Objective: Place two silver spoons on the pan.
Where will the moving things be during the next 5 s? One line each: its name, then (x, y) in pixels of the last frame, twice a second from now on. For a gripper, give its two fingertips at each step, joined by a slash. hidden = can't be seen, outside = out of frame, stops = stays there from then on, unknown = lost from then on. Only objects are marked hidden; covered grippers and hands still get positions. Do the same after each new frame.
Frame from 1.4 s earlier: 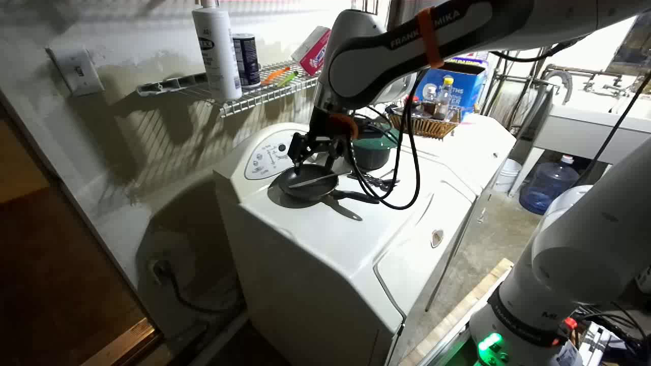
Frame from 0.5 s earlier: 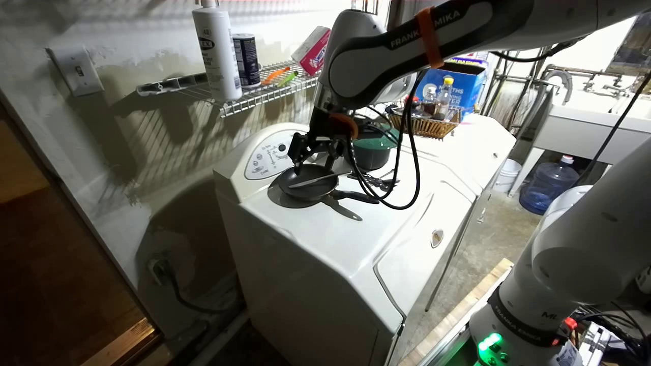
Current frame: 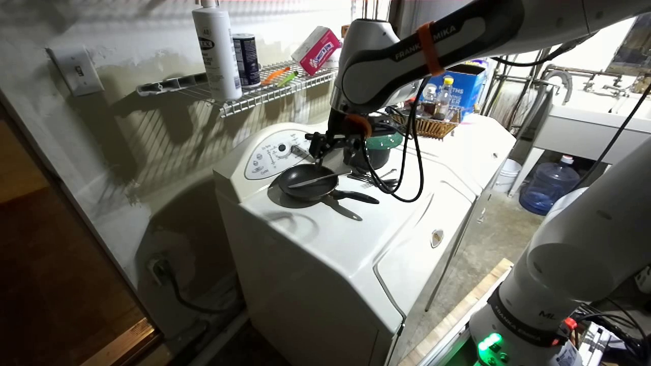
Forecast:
gripper: (345, 163)/(319, 168) (367, 160)/(344, 165) (382, 159)/(365, 165) (383, 159)/(366, 166) (393, 163)/(376, 169) (384, 170)/(375, 175) (376, 177)/(373, 179) (374, 175)/(368, 178) stops

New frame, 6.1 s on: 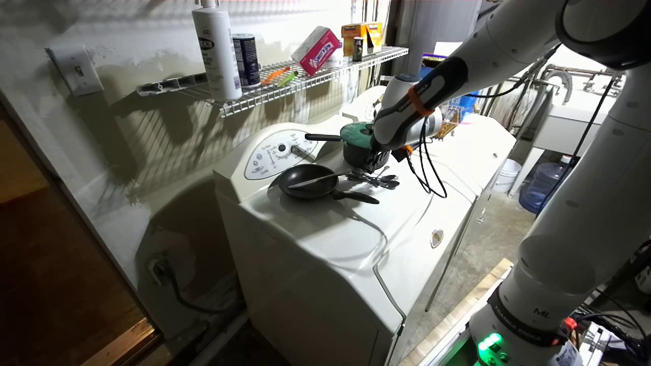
silver spoon: (373, 177) (373, 177) (373, 177) (373, 177) (373, 177) (373, 176) (369, 168) (364, 156) (343, 163) (333, 170) (327, 178)
gripper: (371, 171)/(369, 173) (372, 169)/(370, 170) (372, 170)/(367, 176) (368, 176)/(365, 179) (368, 176)/(367, 178) (366, 176)/(366, 177) (367, 167)/(367, 168) (365, 157)/(364, 158) (343, 160)/(343, 161) (328, 175)/(328, 176) (324, 180)/(324, 181)

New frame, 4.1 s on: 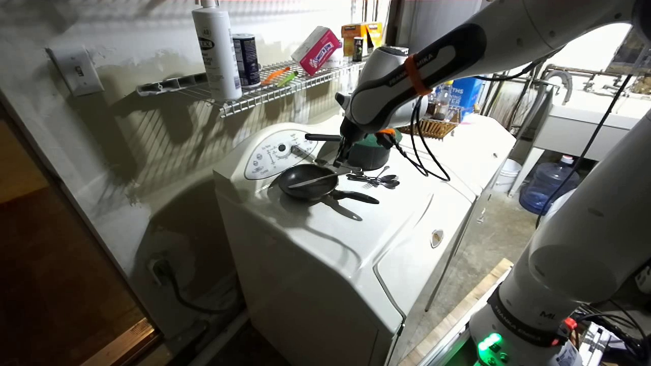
silver spoon: (338, 165) (332, 172) (325, 180) (320, 186) stops
gripper: (337, 165)/(336, 166) (327, 177)/(327, 178) (323, 181)/(323, 182) (319, 185)/(319, 186) (318, 181)/(318, 188) (330, 167)/(324, 182) (354, 151)/(341, 163) (380, 154)/(360, 163) (384, 156)/(363, 164) (385, 157)/(367, 164) (377, 167)/(369, 170)

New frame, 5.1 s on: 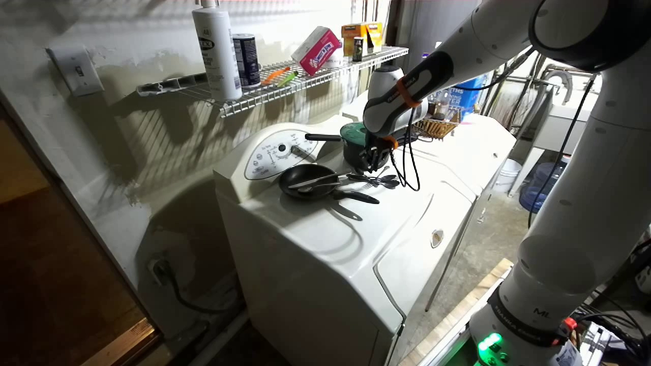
second silver spoon: (368, 180) (368, 180) (368, 180) (368, 179) (367, 179) (366, 172) (355, 165) (338, 167) (324, 178) (317, 184) (316, 186)
gripper: (374, 170)/(370, 172) (371, 175)/(367, 177) (371, 173)/(363, 177) (368, 175)/(362, 178) (365, 177)/(364, 177) (363, 171)/(362, 171) (354, 162)/(354, 162) (331, 166)/(331, 166) (319, 178)/(318, 179) (318, 179)/(317, 185) (325, 162)/(317, 177)

